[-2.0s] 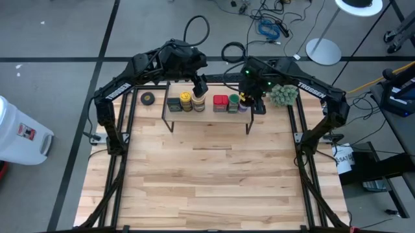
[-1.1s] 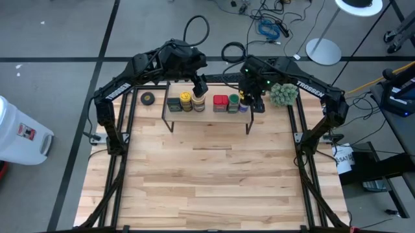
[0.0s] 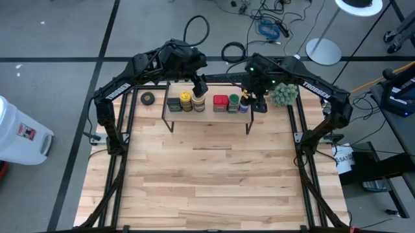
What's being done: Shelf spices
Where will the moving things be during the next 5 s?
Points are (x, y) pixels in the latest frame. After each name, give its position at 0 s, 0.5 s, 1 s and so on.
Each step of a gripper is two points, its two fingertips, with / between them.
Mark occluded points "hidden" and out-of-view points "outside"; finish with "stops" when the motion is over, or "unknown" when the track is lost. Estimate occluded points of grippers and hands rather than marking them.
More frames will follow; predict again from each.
robot's left gripper: (207, 65)/(212, 76) (207, 66)/(212, 77) (210, 71)/(213, 79) (208, 77)/(208, 78) (193, 76)/(193, 76) (175, 83)/(175, 83) (180, 103)/(180, 103) (175, 117)/(175, 117) (171, 121)/(171, 121) (174, 133)/(174, 133) (173, 137)/(173, 137)
robot's right gripper: (248, 104)/(248, 94) (255, 101)/(257, 91) (272, 98)/(273, 92) (273, 94)/(273, 94) (266, 87)/(266, 87) (272, 87)/(272, 87) (289, 99)/(289, 99) (268, 112)/(268, 112) (255, 115)/(255, 115) (251, 124)/(251, 124) (251, 133)/(251, 133)

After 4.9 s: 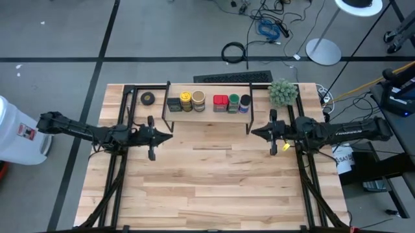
robot's left gripper: (173, 137)/(173, 137) (173, 137)/(173, 137) (172, 139)/(172, 139) (171, 140)/(171, 140) (168, 139)/(168, 139) (165, 139)/(165, 139) (164, 139)/(164, 139) (164, 140)/(164, 140) (164, 143)/(164, 143) stops
robot's right gripper: (251, 131)/(251, 131) (251, 135)/(251, 135) (251, 141)/(251, 141) (252, 141)/(252, 141) (254, 144)/(254, 144) (258, 143)/(258, 143) stops

